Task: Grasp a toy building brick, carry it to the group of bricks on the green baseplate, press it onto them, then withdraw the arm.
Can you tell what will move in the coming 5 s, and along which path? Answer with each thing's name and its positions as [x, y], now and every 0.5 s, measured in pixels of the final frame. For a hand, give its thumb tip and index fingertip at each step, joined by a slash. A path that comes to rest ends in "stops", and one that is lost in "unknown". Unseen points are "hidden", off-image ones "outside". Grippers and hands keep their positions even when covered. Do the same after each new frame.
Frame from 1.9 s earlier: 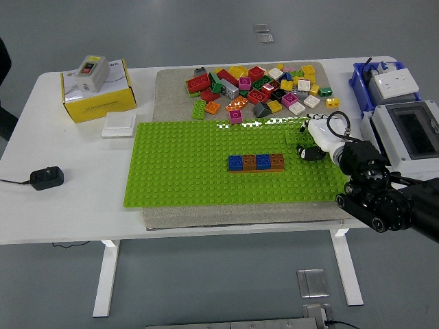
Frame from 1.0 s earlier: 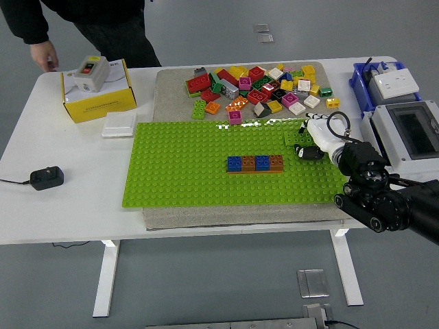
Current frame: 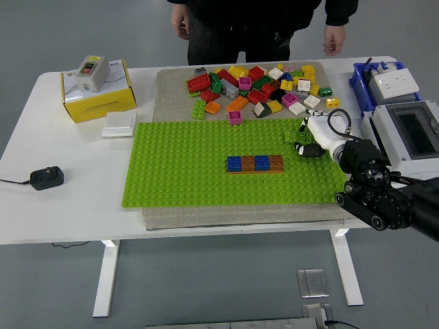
white and black robot hand: [295, 143]/[300, 131] [294, 142]/[300, 130] [292, 136]/[296, 131] [297, 129]/[302, 123] [298, 139]/[311, 121] [293, 146]/[308, 120] [294, 147]/[308, 125] [291, 146]/[302, 132] [291, 146]/[301, 134] stops
human hand on the left: [188, 33]/[186, 38] [182, 48]/[178, 53] [180, 60]/[176, 65] [186, 56]/[182, 62] stops
human hand on the right: [326, 49]/[328, 55] [296, 54]/[298, 59] [294, 50]/[297, 55] [299, 58]/[303, 62] stops

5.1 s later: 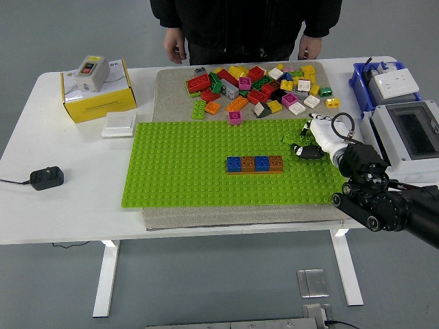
lime green rectangular brick: [297, 138] [296, 139] [296, 138] [293, 135] [278, 137] [253, 150] [243, 157] stops
white and black robot hand: [293, 145]/[302, 136] [293, 145]/[301, 137] [293, 145]/[300, 136] [290, 141]/[298, 130] [276, 144]/[282, 132] [252, 157]/[256, 143] [242, 163]/[245, 150] stops

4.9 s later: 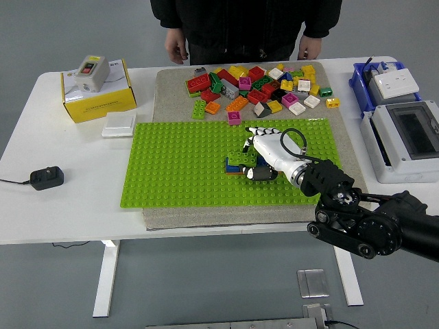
human hand on the left: [187, 58]/[182, 63] [187, 58]/[182, 64] [187, 58]/[183, 64] [188, 57]/[184, 62] [198, 92]/[189, 109] [203, 110]/[192, 133] stops
human hand on the right: [299, 58]/[303, 61] [299, 58]/[303, 61] [299, 58]/[303, 61] [300, 58]/[304, 61] [304, 50]/[306, 55] stops

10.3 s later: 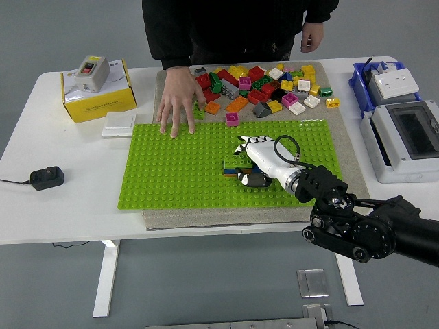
white and black robot hand: [237, 169]/[235, 154] [237, 169]/[235, 153] [238, 169]/[235, 153] [238, 169]/[234, 153] [238, 169]/[234, 153] [238, 171]/[236, 154] [238, 168]/[237, 151] [239, 164]/[237, 148] [242, 167]/[241, 150] [245, 169]/[244, 152] [246, 169]/[245, 152]

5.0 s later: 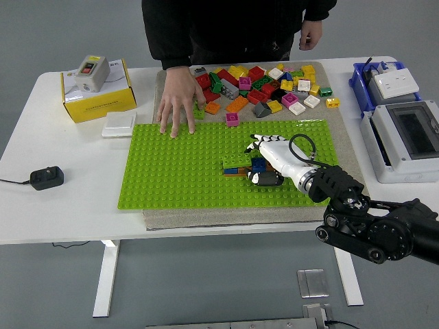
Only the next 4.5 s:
white and black robot hand: [246, 169]/[245, 152] [247, 164]/[246, 147] [241, 164]/[241, 145] [235, 174]/[234, 155] [239, 172]/[239, 154] [240, 174]/[240, 155] [243, 178]/[242, 158] [243, 179]/[242, 158] stops

